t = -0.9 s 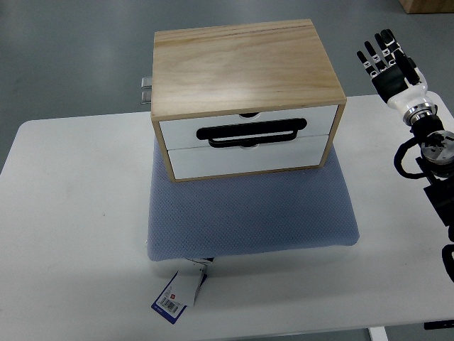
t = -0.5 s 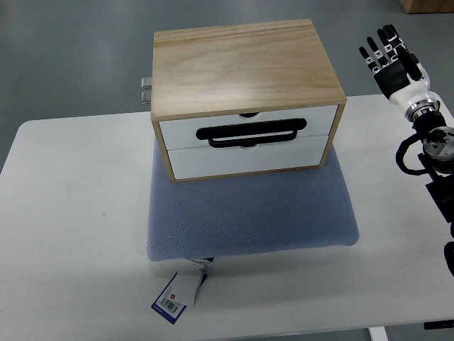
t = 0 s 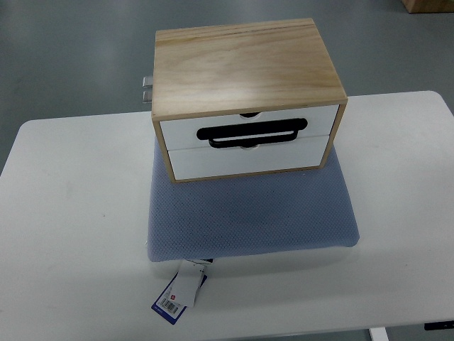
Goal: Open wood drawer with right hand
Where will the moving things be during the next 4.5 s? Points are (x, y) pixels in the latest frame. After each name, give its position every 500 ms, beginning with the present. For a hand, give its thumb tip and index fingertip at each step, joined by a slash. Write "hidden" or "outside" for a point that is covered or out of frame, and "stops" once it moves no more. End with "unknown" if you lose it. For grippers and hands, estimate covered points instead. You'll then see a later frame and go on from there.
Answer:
white-front wooden drawer with black handle: (249, 128) (249, 128) (249, 128) (249, 130) (250, 133) (252, 141) (254, 150) (256, 153) stops
black and white robot hand: outside (255, 121)/(220, 71) (243, 146)/(215, 99) (246, 169)/(220, 126) (262, 182)/(235, 142) (275, 199)/(242, 161) (277, 210)/(232, 174) (261, 176)/(205, 134) outside (419, 2)/(403, 0)

